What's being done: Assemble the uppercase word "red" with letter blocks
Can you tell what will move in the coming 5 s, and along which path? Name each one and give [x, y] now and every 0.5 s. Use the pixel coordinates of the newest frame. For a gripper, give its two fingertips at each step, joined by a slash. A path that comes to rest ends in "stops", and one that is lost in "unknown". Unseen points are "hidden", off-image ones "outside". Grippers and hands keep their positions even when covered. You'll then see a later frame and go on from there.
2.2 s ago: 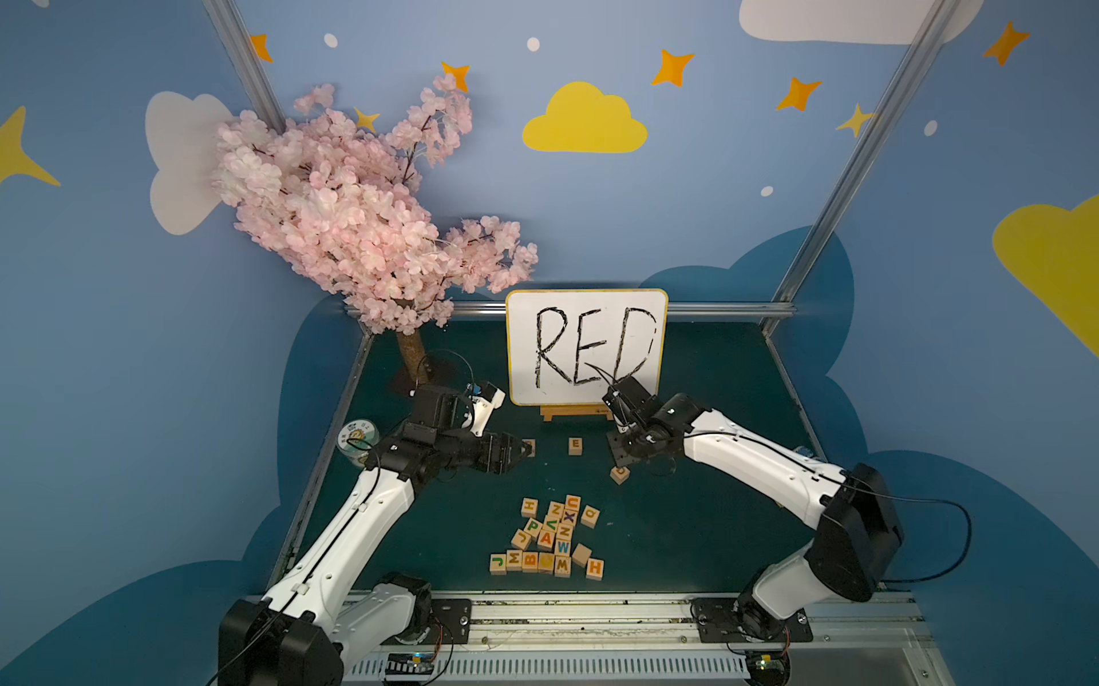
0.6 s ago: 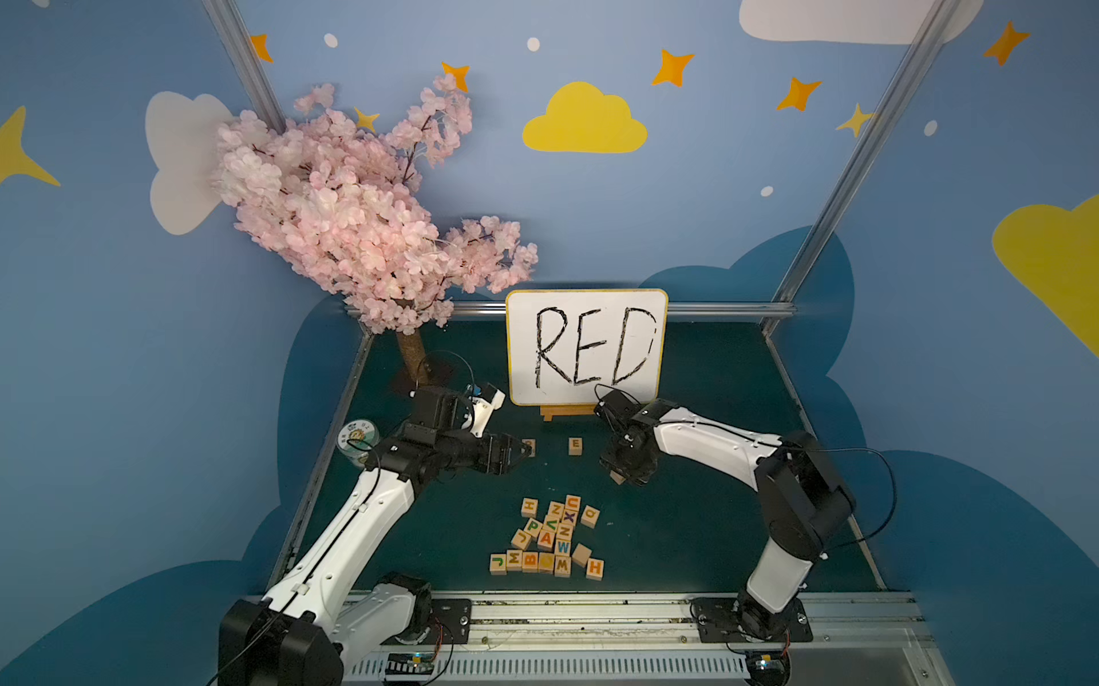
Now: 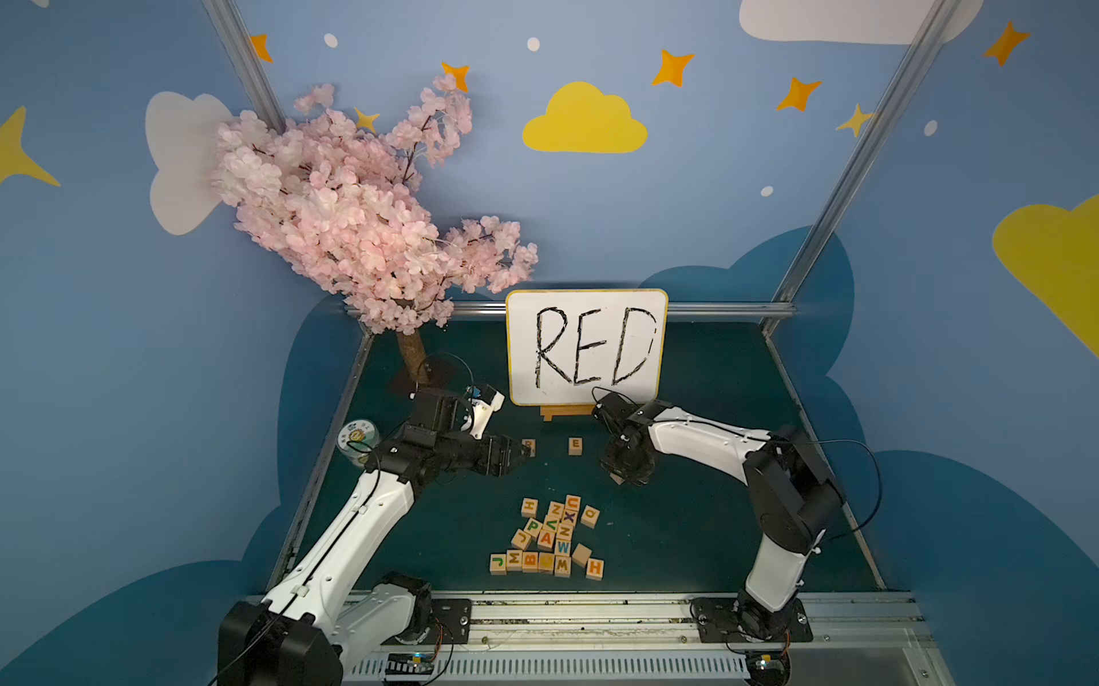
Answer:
wooden letter D block: [620, 473] [620, 472] [620, 471] [621, 470] [622, 461] [623, 450] stops
right gripper: [610, 468]/[629, 480] [611, 469]/[629, 478] [612, 470]/[630, 475] [613, 470]/[632, 472] [613, 462]/[633, 463] [613, 453]/[634, 452] stops

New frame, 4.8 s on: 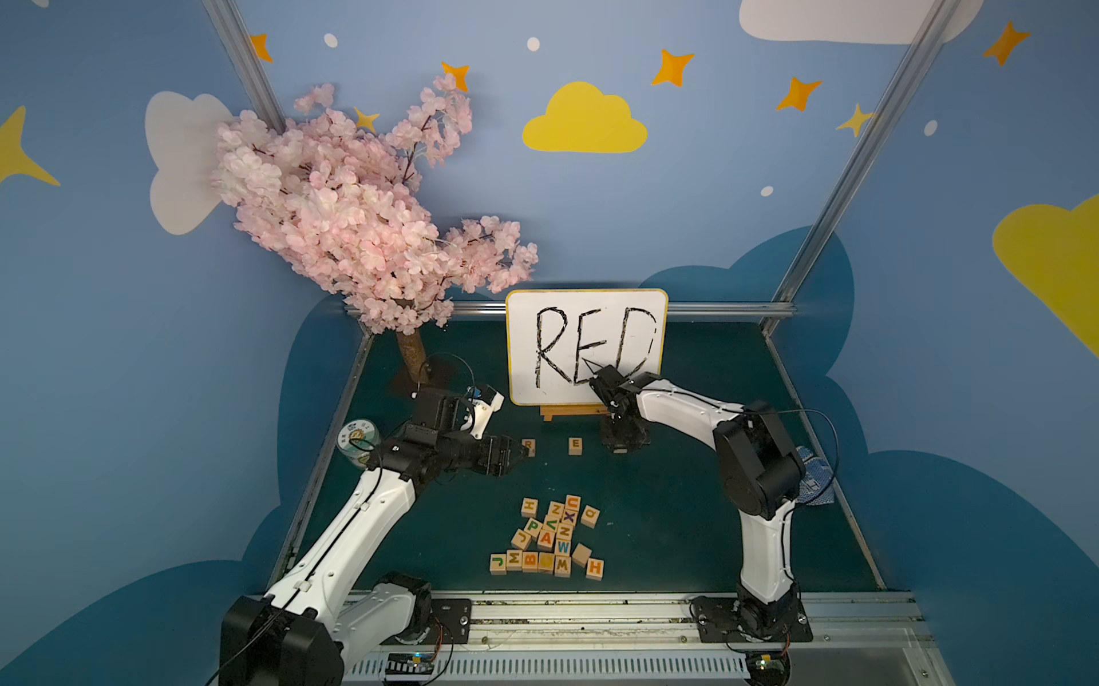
left gripper: [527, 456]/[527, 448] [527, 456]/[527, 448] [527, 456]/[527, 448] [527, 456]/[527, 448] [527, 456]/[527, 448] [521, 453]/[520, 442] [496, 440]/[493, 417] [478, 434]/[473, 412] [463, 438]/[459, 419] stops
right gripper: [611, 446]/[630, 446] [611, 446]/[630, 446] [611, 446]/[630, 446] [611, 446]/[630, 446] [611, 446]/[631, 446] [616, 443]/[640, 439] [656, 428]/[662, 403] [686, 427]/[691, 401] [695, 437]/[699, 416] stops

